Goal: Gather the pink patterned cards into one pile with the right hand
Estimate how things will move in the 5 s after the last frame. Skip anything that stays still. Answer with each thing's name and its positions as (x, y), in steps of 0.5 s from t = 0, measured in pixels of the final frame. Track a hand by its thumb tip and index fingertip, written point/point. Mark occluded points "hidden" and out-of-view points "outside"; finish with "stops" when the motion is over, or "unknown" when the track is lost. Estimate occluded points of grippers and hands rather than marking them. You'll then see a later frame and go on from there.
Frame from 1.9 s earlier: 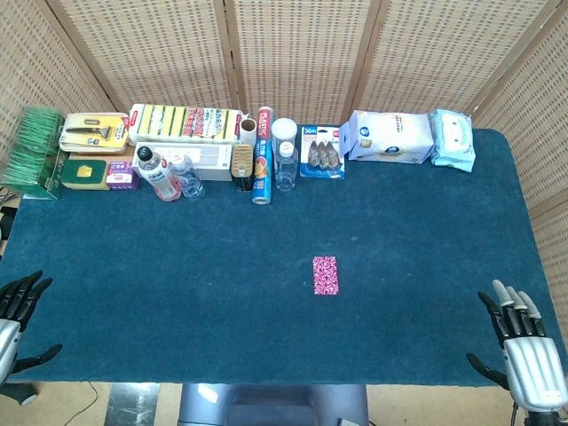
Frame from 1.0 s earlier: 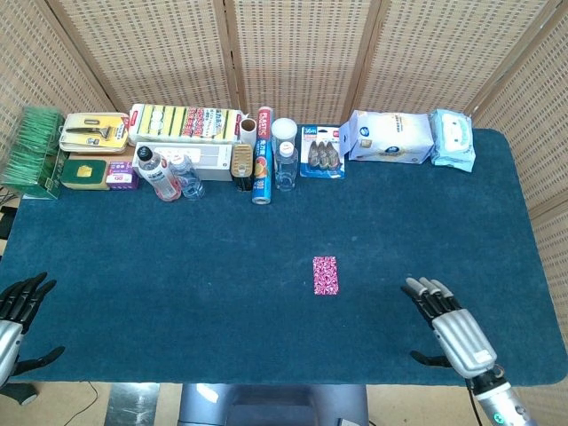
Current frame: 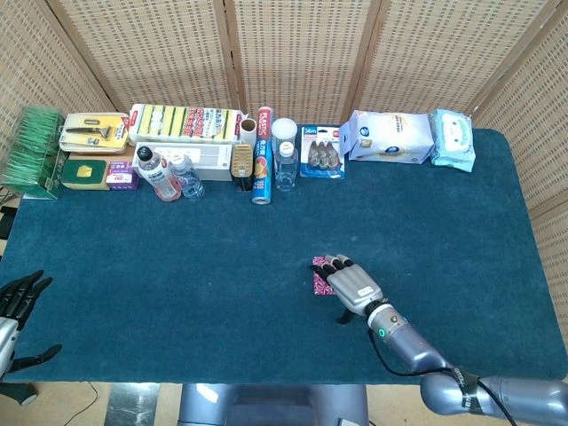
pink patterned card: (326, 275) (326, 275) (326, 275) (331, 274) (340, 272) (340, 272) (340, 272) (344, 269) (344, 269) (347, 266) (361, 256)
right robot hand: (337, 320)/(311, 267) (342, 320)/(318, 266) (339, 317)/(315, 265) (344, 315)/(320, 263) (361, 307)/(340, 255) (358, 310)/(335, 256) (353, 316)/(332, 264) (363, 307)/(344, 255) (358, 315)/(336, 264) (358, 316)/(336, 266) (369, 306)/(350, 256)

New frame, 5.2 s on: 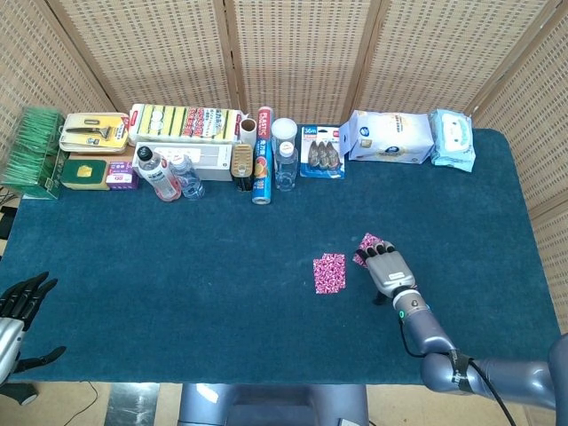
pink patterned card: (334, 271) (334, 271) (334, 271) (342, 272) (357, 276) (367, 285) (368, 293) hidden (368, 293) stops
right robot hand: (375, 302)/(357, 251) (367, 305)/(349, 253) (343, 323)/(319, 272) (354, 327)/(328, 276) (369, 331)/(346, 280) (378, 339)/(352, 288) (374, 341)/(346, 292) (362, 328)/(333, 286) (362, 300)/(341, 274) (363, 299)/(338, 283) (364, 299)/(340, 285)

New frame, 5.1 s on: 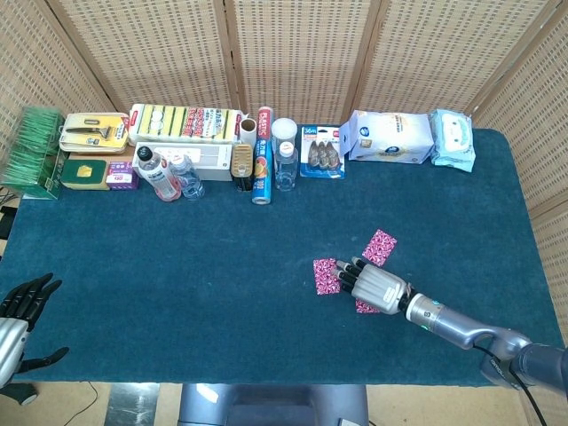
pink patterned card: (368, 293) (368, 293) (368, 293) (368, 293) (368, 295) (365, 290) (363, 273) (362, 253) (376, 247) stops
right robot hand: (364, 299)/(341, 286) (367, 296)/(349, 284) (367, 296)/(349, 285) (367, 296)/(348, 288) (367, 297)/(347, 289) (365, 292)/(346, 283) (364, 275)/(346, 261) (366, 254)/(349, 235) (382, 251)/(364, 228) (387, 254)/(370, 224) (387, 255)/(370, 224)

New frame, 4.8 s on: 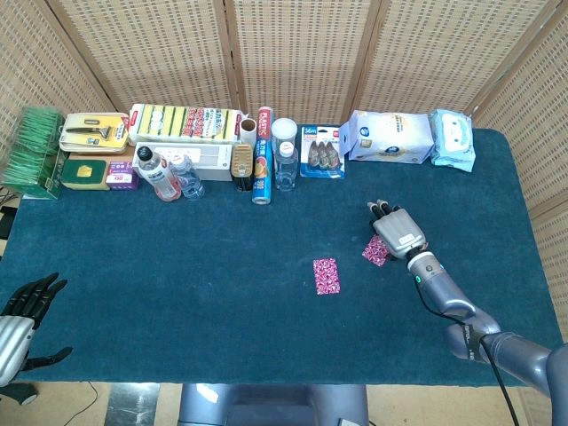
left robot hand: (72, 348)/(67, 281) (70, 348)/(65, 280) (69, 348)/(63, 280) (69, 348)/(62, 280) (69, 347)/(63, 280) (68, 348)/(61, 280) (67, 347)/(60, 280) stops
right robot hand: (388, 255)/(371, 223) (386, 255)/(368, 225) (384, 255)/(366, 226) (385, 255)/(367, 227) (384, 256)/(366, 228) (383, 258)/(364, 229) (376, 264)/(354, 234) (349, 281)/(324, 259) (326, 295)/(299, 279) (322, 286)/(297, 272) (325, 280)/(301, 267)

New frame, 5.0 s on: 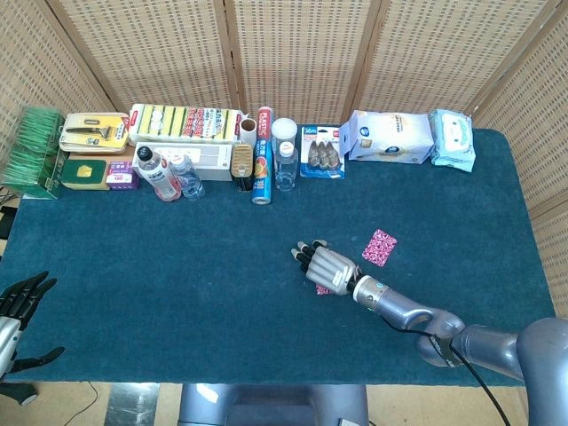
right robot hand: (325, 280)/(301, 267) (326, 278)/(304, 265) (326, 278)/(305, 265) (334, 275)/(316, 261) (329, 276)/(310, 259) (327, 278)/(309, 261) (332, 280)/(315, 263) (331, 285)/(309, 266) (334, 295)/(304, 266) (338, 292)/(310, 265) (339, 290)/(313, 264)

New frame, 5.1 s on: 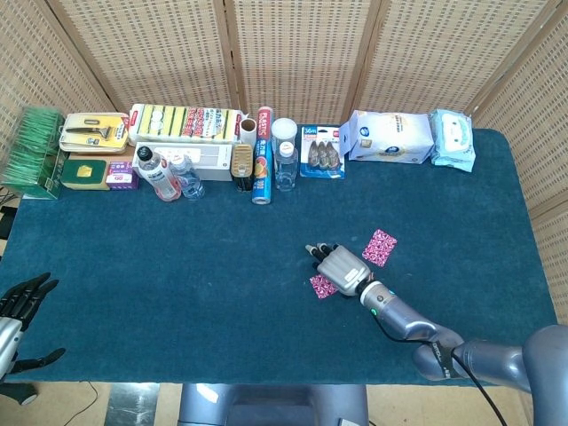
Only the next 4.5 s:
pink patterned card: (328, 280) (330, 283) (333, 286) (334, 284) (342, 271) (353, 262) (360, 253) (366, 247) (372, 248) (379, 248)
left robot hand: (65, 350)/(59, 281) (65, 350)/(58, 281) (65, 350)/(59, 281) (65, 350)/(59, 281) (67, 349)/(62, 281) (73, 346)/(68, 278) (77, 343)/(72, 275) (82, 340)/(77, 274) stops
right robot hand: (339, 290)/(313, 264) (339, 290)/(314, 265) (339, 289)/(314, 266) (340, 286)/(316, 264) (348, 273)/(324, 251) (358, 263)/(332, 244) (364, 254)/(338, 237) (370, 247)/(344, 231) (377, 248)/(351, 232) (386, 249)/(359, 232)

